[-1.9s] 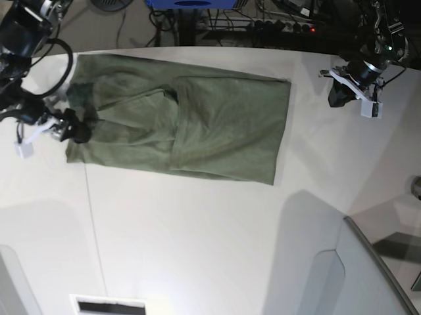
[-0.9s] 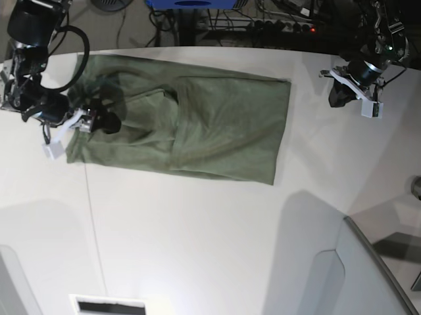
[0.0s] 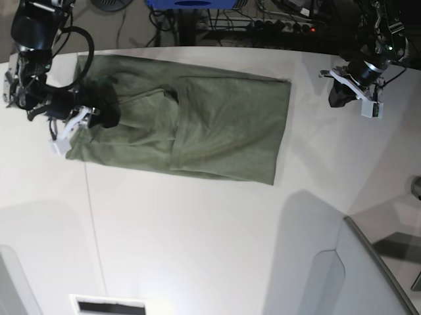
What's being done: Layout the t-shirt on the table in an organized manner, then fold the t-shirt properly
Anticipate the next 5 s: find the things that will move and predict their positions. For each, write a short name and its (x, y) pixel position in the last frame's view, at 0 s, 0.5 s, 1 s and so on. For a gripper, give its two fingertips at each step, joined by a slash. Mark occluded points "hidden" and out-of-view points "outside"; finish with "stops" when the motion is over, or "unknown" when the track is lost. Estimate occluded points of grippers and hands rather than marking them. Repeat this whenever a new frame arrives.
green t-shirt: (179, 119) (181, 118) (189, 121) (192, 123) (197, 125) (201, 126) (203, 125) (209, 125) (213, 124) (216, 123) (217, 125)
robot's left gripper: (334, 105)/(333, 105) (334, 105)/(333, 105) (296, 112)/(296, 112) (242, 113)/(242, 113) (244, 115)/(244, 115) (275, 140)/(275, 140) (319, 107)/(319, 107) (329, 105)/(329, 105) (328, 105)/(328, 105) (267, 111)/(267, 111) (262, 119)/(262, 119)
robot's right gripper: (118, 120)/(107, 116) (111, 118)/(110, 118) (135, 132)/(134, 132) (161, 139)/(159, 138) (184, 150)/(182, 150) (190, 148)/(188, 148) (203, 151)/(189, 147) (227, 139)/(205, 135) (228, 136)/(226, 136) (232, 142)/(230, 142) (237, 139)/(235, 139)

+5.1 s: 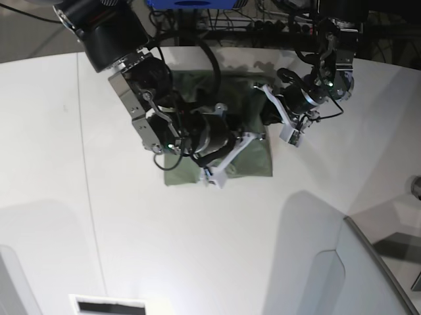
robot's left gripper: (260, 121)/(260, 121) (277, 127)/(277, 127) (337, 96)/(337, 96) (344, 97)/(343, 97) (366, 99)/(366, 99) (366, 95)/(366, 95) (365, 94)/(365, 94) (365, 94)/(365, 94) (368, 93)/(368, 93) (370, 96)/(370, 96) (371, 96)/(371, 96)
robot's right gripper: (248, 136)/(246, 136) (248, 135)/(246, 135) (253, 145)/(243, 144) (280, 163)/(261, 166) (200, 141)/(200, 141) (187, 138)/(186, 138) (206, 149)/(205, 149) (252, 159)/(251, 159) (273, 104)/(253, 111) (262, 102)/(240, 111) (253, 102)/(251, 102)

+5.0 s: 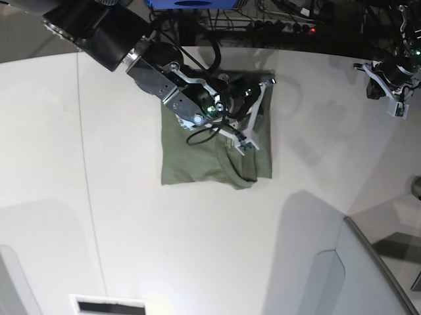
green t-shirt: (216, 127) (216, 127) (216, 126) (216, 126) (216, 126) (216, 126) (216, 125) (217, 124) (218, 123) (222, 119) (222, 120)
robot's right gripper: (253, 102)/(251, 102) (269, 91)/(268, 92) (279, 78)/(260, 91) (266, 87)/(246, 99) (262, 90)/(260, 91) (269, 87)/(268, 88) (270, 85)/(255, 94) (263, 90)/(246, 100) (266, 88)/(265, 88) (265, 78)/(265, 78) (293, 82)/(278, 95)

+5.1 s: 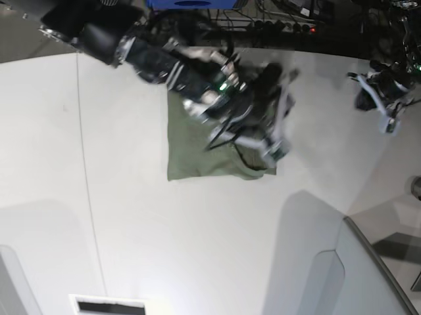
green t-shirt: (222, 121) (222, 121) (222, 121) (221, 121) (224, 119) (224, 118) (210, 125) (199, 121) (194, 120) (196, 122) (199, 124)
robot's left gripper: (359, 107)/(358, 107) (310, 117)/(281, 108) (270, 128)/(245, 125) (256, 120)/(252, 120) (257, 122)/(254, 122) (249, 138)/(247, 135) (216, 156)/(215, 154) (186, 155)/(186, 152) (188, 158)/(187, 155) (194, 160)/(193, 157) (205, 159)/(205, 157)
robot's right gripper: (287, 108)/(269, 121) (225, 121)/(202, 128) (213, 107)/(190, 114) (213, 105)/(190, 111) (187, 123)/(163, 127) (166, 126)/(143, 126) (122, 126)/(100, 122) (115, 119)/(94, 114) stops

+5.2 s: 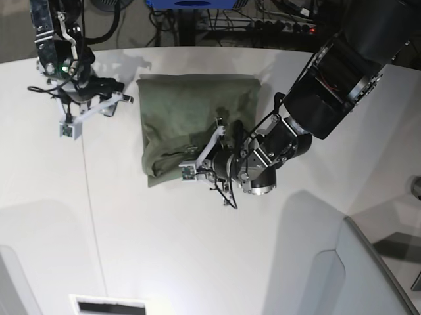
green t-shirt: (200, 125) (200, 126) (199, 131) (199, 146) stops
robot's left gripper: (201, 159)/(201, 157) (202, 162)/(201, 159) (203, 202)/(200, 174) (210, 212)/(205, 183) (228, 166)/(228, 166) (234, 124)/(234, 124) (239, 123)/(239, 122) (243, 112)/(243, 112) (274, 131)/(274, 131) (309, 59)/(309, 58) outside
robot's right gripper: (116, 115)/(96, 110) (116, 116)/(96, 110) (117, 116)/(96, 111) (117, 116)/(97, 111) (157, 120)/(151, 121) (168, 117)/(163, 118) (167, 116)/(162, 117) (167, 121)/(162, 122) (152, 121)/(147, 122) (67, 83)/(62, 83) outside

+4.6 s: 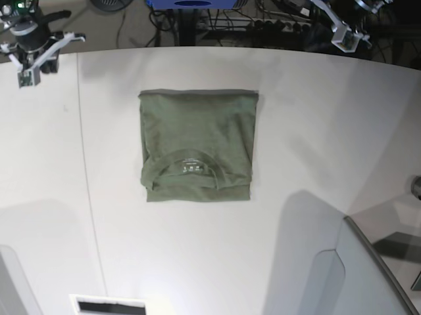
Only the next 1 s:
robot's left gripper: (307, 48)/(307, 48) outside (254, 11)/(254, 11)
robot's right gripper: (64, 72)/(59, 72) outside (121, 7)/(117, 10)

